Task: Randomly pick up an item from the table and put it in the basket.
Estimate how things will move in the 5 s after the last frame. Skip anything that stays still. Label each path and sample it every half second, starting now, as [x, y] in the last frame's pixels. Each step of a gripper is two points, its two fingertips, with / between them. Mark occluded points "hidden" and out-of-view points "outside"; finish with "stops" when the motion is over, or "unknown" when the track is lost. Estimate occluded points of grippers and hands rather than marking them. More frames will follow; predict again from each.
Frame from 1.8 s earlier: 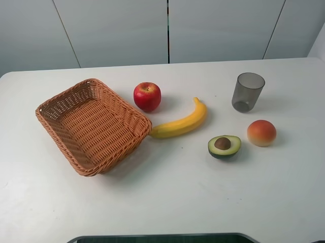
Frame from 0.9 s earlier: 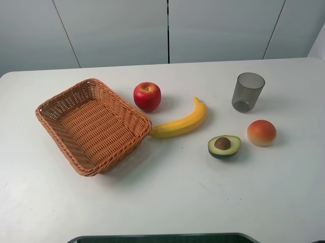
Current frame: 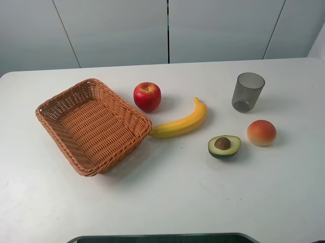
yellow banana: [183, 124] [183, 124] [183, 124] [183, 124] [183, 124] [183, 124] [182, 128] [183, 131] [165, 120] [139, 105] [114, 90]
black robot gripper: outside outside [258, 105]/[311, 102] [191, 101]/[233, 100] [183, 110]/[222, 114] [178, 118]/[212, 125] [184, 121]/[204, 125] [187, 121]/[201, 125] [164, 110]/[178, 111] [133, 95]/[145, 93] [102, 81]/[112, 74]

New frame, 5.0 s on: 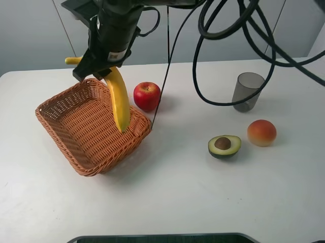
yellow banana: [112, 89] [110, 97] [109, 103] [101, 122] [100, 127] stops
black robot gripper: [100, 79]/[110, 72] [99, 89]/[109, 82] [98, 98]/[108, 89] [92, 97]/[115, 74] [108, 93]/[136, 71] [167, 87]/[201, 72] [228, 81]/[266, 74] [278, 77]/[303, 72] [309, 75]/[324, 71] outside outside

